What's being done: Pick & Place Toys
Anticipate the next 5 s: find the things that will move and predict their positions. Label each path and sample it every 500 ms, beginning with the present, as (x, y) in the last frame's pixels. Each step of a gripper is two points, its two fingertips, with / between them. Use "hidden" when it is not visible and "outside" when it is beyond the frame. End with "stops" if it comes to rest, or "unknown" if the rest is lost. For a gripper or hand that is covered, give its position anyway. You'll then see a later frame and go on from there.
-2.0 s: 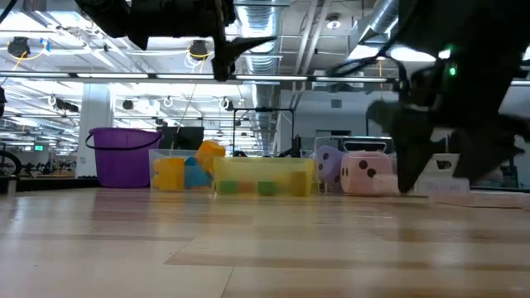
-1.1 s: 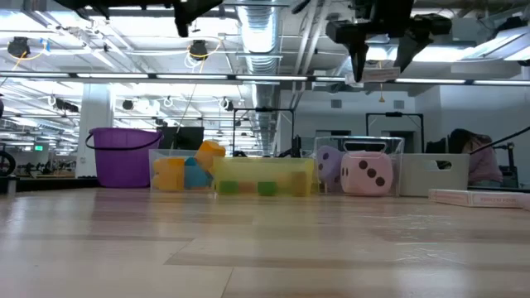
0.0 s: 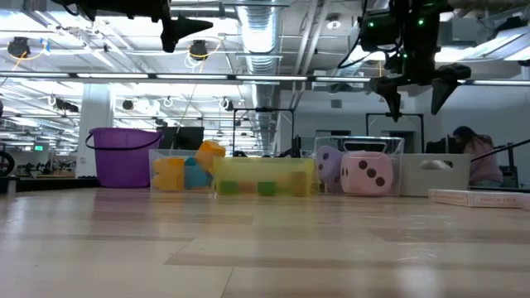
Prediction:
flat pink and white box: (477, 199) (477, 199) (477, 199) (477, 199) (477, 199) (477, 199) (470, 190) (457, 175) (442, 147) (427, 96) (427, 92)
robot's left gripper: (213, 24)/outside (213, 23)/outside (220, 39)/(221, 10) (228, 52)/(231, 21) (229, 47)/(231, 15) stops
robot's right gripper: (395, 120)/(432, 113) (382, 107)/(422, 108) (426, 127)/(482, 123) (458, 150)/outside (476, 188)/outside (466, 209)/outside (445, 204)/(515, 207) (439, 206)/(496, 209) (420, 156)/(468, 154) (398, 98)/(436, 94) (400, 105)/(432, 97)

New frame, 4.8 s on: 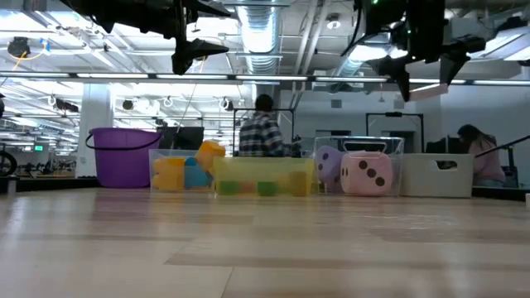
flat box with bright pink end: (528, 202) (528, 202) (528, 202) (528, 202) (528, 202) (528, 202) (528, 202) (528, 202) (512, 178) (441, 137) (412, 130)
robot's left gripper: (228, 48)/(231, 16) (228, 48)/(231, 16) (228, 48)/(231, 16) (228, 49)/(231, 16) (229, 44)/(232, 7) (228, 29)/outside (228, 27)/outside (228, 27)/outside (227, 29)/outside (229, 33)/outside (229, 44)/(235, 12)
robot's right gripper: (406, 99)/(439, 92) (393, 114)/(431, 107) (381, 95)/(427, 97) (494, 120)/outside outside outside outside outside outside (404, 117)/(432, 131) (386, 131)/(418, 135)

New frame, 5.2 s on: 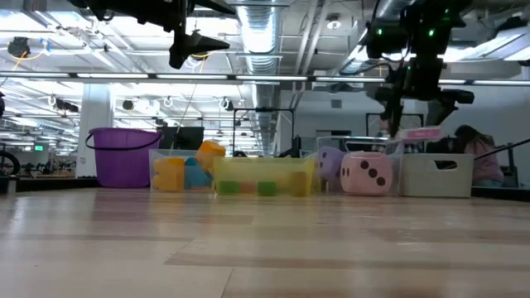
flat box with bright pink end: (417, 134) (423, 151) (432, 169) stops
robot's left gripper: (229, 44)/(235, 13) (229, 45)/(235, 12) (233, 34)/outside (236, 14)/outside outside outside (158, 48)/(138, 4) (175, 73)/(162, 38) (171, 97)/(159, 67) stops
robot's right gripper: (392, 136)/(422, 137) (403, 142)/(436, 139) (353, 65)/(373, 80) outside/(406, 41) outside outside outside/(444, 33) (453, 33)/(417, 80) (427, 60)/(406, 97) stops

